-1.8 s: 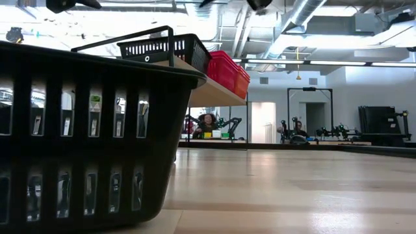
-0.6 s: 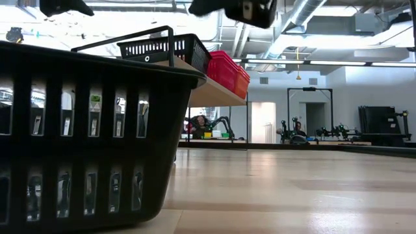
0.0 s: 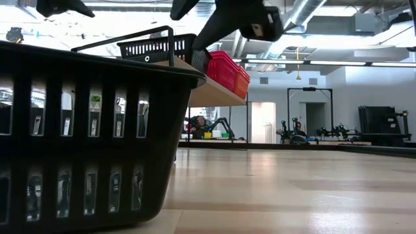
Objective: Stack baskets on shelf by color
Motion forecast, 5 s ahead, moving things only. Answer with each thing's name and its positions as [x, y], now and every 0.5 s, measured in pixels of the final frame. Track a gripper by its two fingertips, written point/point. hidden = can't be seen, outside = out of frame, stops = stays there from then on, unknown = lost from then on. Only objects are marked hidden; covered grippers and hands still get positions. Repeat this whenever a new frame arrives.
black slotted plastic basket: [81, 136] [81, 136] [135, 116] [173, 99] [146, 100] [122, 112] [97, 124] [78, 133] [130, 124] [143, 110] hidden
robot's left gripper: [96, 17]/[102, 1] [96, 19]/[102, 4] [99, 23]/[106, 8] stops
robot's right gripper: [176, 16]/[198, 47] [152, 79]/[180, 104] [149, 124]/[173, 140] [147, 93]/[150, 95] [151, 39]/[172, 64] [137, 33]/[171, 69] [135, 71]/[171, 100] [119, 62]/[157, 94] [107, 118]/[153, 146] [158, 132]/[160, 133] outside

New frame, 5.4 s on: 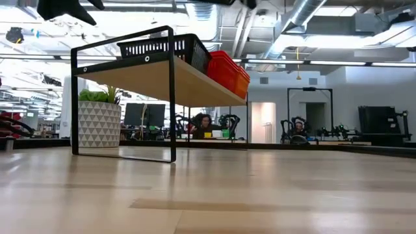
black slotted plastic basket: hidden hidden [186, 40] [187, 39] [188, 43] [187, 52] [187, 52] [185, 52] [178, 52] stops
black slotted plastic basket: [168, 55] [174, 56] [181, 56] [185, 57] [187, 57] [187, 57] [187, 57] [184, 57] [177, 56] stops
robot's left gripper: [97, 25]/[104, 11] [96, 26]/[102, 13] [97, 26]/[106, 13] [98, 26]/[106, 13] [97, 26]/[106, 14] [97, 26]/[106, 14] [97, 26]/[106, 14] [97, 27]/[105, 14] [95, 27]/[104, 14] [45, 34]/[54, 18] outside
robot's right gripper: outside [178, 20]/[178, 20] [183, 36]/[183, 37] [182, 43]/[182, 44] [184, 44]/[185, 46] [179, 36]/[182, 42] [234, 26]/[238, 32] [231, 45]/[234, 48] [202, 50]/[205, 53] [224, 12]/[227, 17] outside

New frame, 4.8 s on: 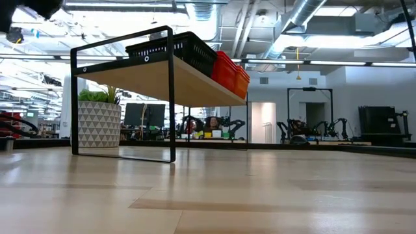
black slotted plastic basket: hidden hidden [10, 135] [80, 134] [150, 133] [150, 133] [150, 133] [164, 133] [179, 133] [218, 137] [272, 143]
wooden shelf with black frame: [162, 95] [162, 95] [162, 95] [179, 96] [196, 98] [196, 98] [196, 98] [198, 98] stops
robot's left gripper: outside/[4, 31] outside outside [106, 120]/[124, 100] [195, 51]/[207, 28] outside outside outside outside [138, 155]/[138, 155] [167, 141]/[167, 141]
robot's right gripper: outside outside outside outside outside outside outside outside outside outside/[231, 3] [282, 84]/[270, 97]

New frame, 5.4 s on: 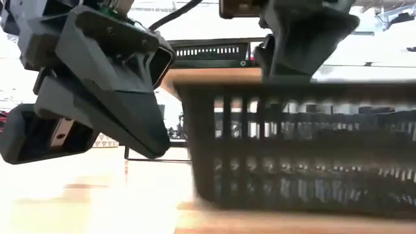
black slotted plastic basket: [315, 148] [323, 146] [306, 148] [316, 30] hidden [216, 5] [215, 19] [215, 36] [212, 49] stops
robot's left gripper: [163, 144]/[163, 144] [167, 144]/[167, 144] [164, 144]/[164, 144] [143, 8]/[143, 8] outside outside outside outside outside outside outside
robot's right gripper: [281, 110]/[270, 118] [289, 109]/[276, 117] [311, 143]/[301, 144] [319, 72]/[317, 73] outside [229, 10]/[229, 12] [222, 35]/[222, 36] [225, 47]/[225, 49] [226, 47]/[226, 50] [223, 29]/[223, 34] outside

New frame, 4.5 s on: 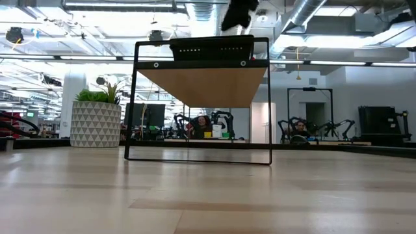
robot's left gripper: outside outside outside outside outside [82, 1]/[82, 1] [81, 13]/[81, 13] [78, 5]/[78, 5] [78, 4]/[78, 4] [84, 21]/[84, 21] [86, 32]/[86, 32]
robot's right gripper: [223, 29]/[223, 34] outside outside outside outside [278, 21]/[277, 29] [290, 39]/[288, 47] [308, 5]/[303, 15] [320, 18]/[317, 27] [319, 46]/[317, 52] [321, 71]/[318, 77]

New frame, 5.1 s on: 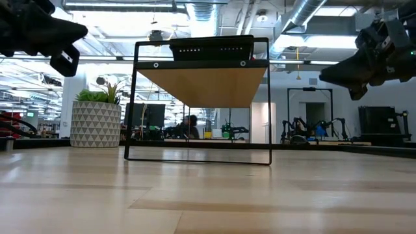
robot's left gripper: [85, 32]/[85, 32] [82, 25]/[82, 25] outside [76, 14]/[76, 14] [97, 40]/[97, 40] [100, 45]/[100, 45] [103, 48]/[103, 48] stops
robot's right gripper: [321, 73]/[319, 79] [323, 72]/[320, 78] [325, 68]/[321, 74] [325, 66]/[321, 73] [320, 68]/[318, 73] [322, 70]/[319, 75] [336, 52]/[329, 59] [345, 49]/[336, 55] [341, 50]/[334, 56] stops

